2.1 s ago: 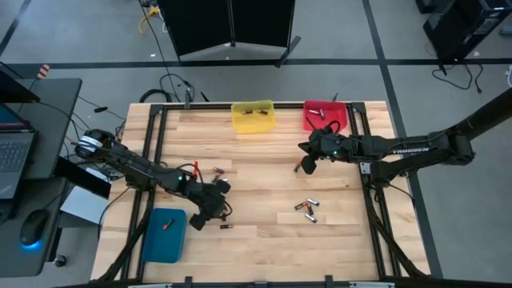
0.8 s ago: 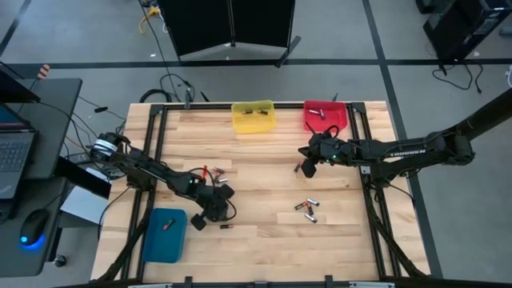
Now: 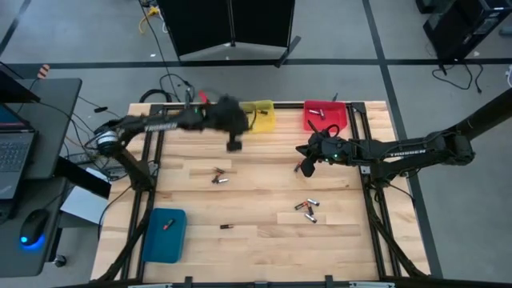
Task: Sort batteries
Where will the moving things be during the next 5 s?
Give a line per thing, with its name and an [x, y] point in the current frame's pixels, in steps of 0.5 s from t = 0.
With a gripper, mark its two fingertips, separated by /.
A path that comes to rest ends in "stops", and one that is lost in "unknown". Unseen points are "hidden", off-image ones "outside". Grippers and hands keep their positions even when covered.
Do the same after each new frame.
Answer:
black and orange battery: [301, 206] [301, 206] [301, 206] [301, 206] [301, 206] [301, 206] hidden hidden hidden hidden [246, 182]
robot's left gripper: [247, 129]/[248, 131] [254, 110]/[254, 111] [253, 114]/[254, 117] [255, 110]/[256, 113] [257, 114]/[257, 115] [239, 153]/[239, 154] [230, 168]/[230, 168] [230, 169]/[230, 169] [230, 168]/[230, 168] [232, 167]/[232, 168] [237, 173]/[236, 178]
robot's right gripper: [296, 149]/[296, 148] [295, 148]/[295, 148] [295, 148]/[295, 148] [295, 151]/[295, 150] [293, 154]/[293, 154] [285, 184]/[285, 184] [297, 210]/[297, 203] [299, 210]/[298, 202] [298, 211]/[297, 205] [273, 199]/[272, 196] [246, 184]/[246, 181]

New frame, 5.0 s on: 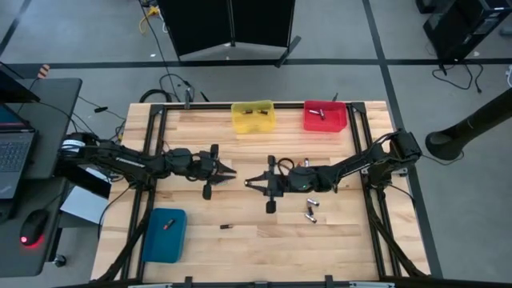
black and orange battery: [169, 224] [169, 224] [169, 224] [169, 224] [169, 224] hidden hidden hidden hidden hidden [177, 238]
robot's left gripper: [237, 173]/[236, 178] [250, 177]/[248, 187] [252, 180]/[251, 185] [252, 181]/[251, 184] [233, 186]/[232, 189] [189, 211]/[189, 214] [164, 221]/[165, 223] [171, 226]/[172, 229] [169, 226]/[171, 231] [162, 204]/[164, 210] [189, 192]/[189, 192]
robot's right gripper: [246, 184]/[246, 181] [245, 182]/[245, 179] [245, 182]/[245, 179] [246, 179]/[248, 168] [256, 171]/[256, 168] [255, 168]/[255, 168] [256, 169]/[256, 168] [256, 169]/[256, 169] [257, 170]/[257, 169] stops

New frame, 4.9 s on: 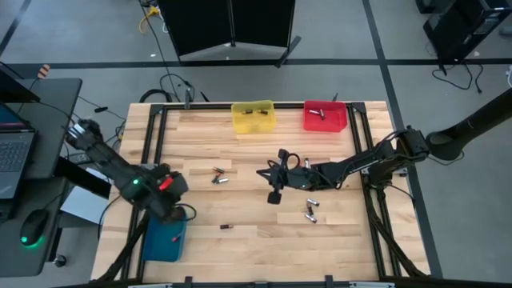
silver battery: [222, 181] [222, 181] hidden hidden hidden hidden hidden hidden hidden [169, 201] [166, 200]
robot's left gripper: [183, 192]/[183, 193] [216, 188]/[216, 189] [224, 182]/[224, 183] [225, 178]/[225, 184] [225, 181]/[225, 186] [238, 182]/[238, 182] [234, 192]/[233, 196] [199, 194]/[201, 202] [195, 187]/[198, 194] [189, 185]/[191, 190] [182, 182]/[182, 182]
robot's right gripper: [257, 172]/[257, 171] [259, 176]/[259, 176] [259, 177]/[259, 176] [259, 177]/[260, 176] [259, 179]/[260, 178] [264, 188]/[264, 187] [265, 189]/[265, 188] [265, 189]/[265, 188] [265, 189]/[265, 188] [262, 179]/[262, 179] [260, 165]/[260, 164]

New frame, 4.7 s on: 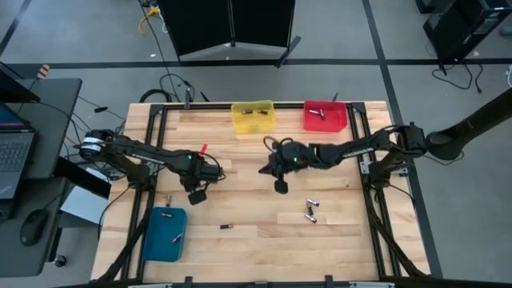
silver battery: [169, 201] [164, 200] hidden hidden [163, 199] [164, 191] hidden hidden [191, 191] hidden hidden
robot's left gripper: [191, 184]/[192, 185] [171, 188]/[171, 188] [163, 195]/[163, 195] [157, 196]/[157, 197] [162, 200]/[162, 200] [178, 190]/[179, 190] [192, 196]/[193, 197] [206, 189]/[208, 190] [201, 192]/[203, 194] [189, 192]/[195, 196] [185, 192]/[192, 197]
robot's right gripper: [259, 172]/[259, 172] [260, 165]/[260, 164] [262, 169]/[261, 169] [264, 173]/[264, 172] [264, 173]/[264, 173] [264, 173]/[264, 173] [265, 174]/[265, 174] [265, 177]/[265, 176] [267, 181]/[267, 181] stops

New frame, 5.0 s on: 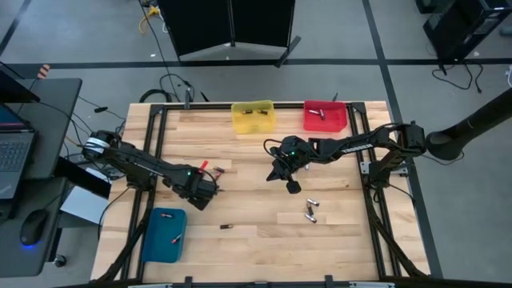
silver battery: hidden hidden hidden hidden hidden hidden hidden hidden [241, 163] [246, 149] [248, 143]
robot's left gripper: [185, 192]/[192, 197] [184, 193]/[190, 197] [195, 193]/[199, 196] [198, 185]/[207, 188] [201, 177]/[211, 180] [199, 179]/[208, 182] [202, 183]/[205, 185] [208, 177]/[210, 179] [242, 169]/[243, 171] [248, 149]/[248, 151] [249, 146]/[249, 148]
robot's right gripper: [267, 181]/[267, 181] [267, 181]/[266, 180] [267, 181]/[266, 180] [267, 182]/[267, 182] [267, 183]/[267, 183] [267, 184]/[267, 183] [267, 183]/[267, 183] [267, 177]/[267, 176] [263, 166]/[263, 166] [254, 149]/[254, 145] [252, 143]/[252, 136]

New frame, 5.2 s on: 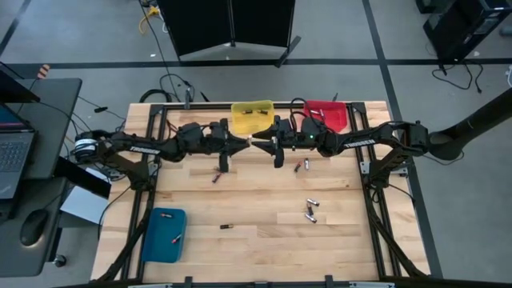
silver battery: [249, 142] [252, 140] [254, 138] [258, 126] hidden hidden hidden [321, 119] stops
robot's left gripper: [250, 143]/[250, 145] [255, 143]/[255, 145] [255, 139]/[255, 144] [252, 136]/[253, 144] [242, 129]/[244, 137] [236, 126]/[239, 134] [233, 123]/[237, 131] [233, 123]/[237, 131] [237, 133]/[239, 141] [239, 142]/[240, 148] [239, 143]/[240, 149]
robot's right gripper: [252, 143]/[252, 136] [252, 141]/[252, 136] [252, 138]/[252, 135] [264, 119]/[265, 116] [310, 108]/[313, 107] [315, 112]/[317, 111] [316, 116]/[319, 115] [317, 110]/[322, 107] [301, 137]/[302, 136] [300, 186]/[300, 186] [314, 203]/[317, 197]

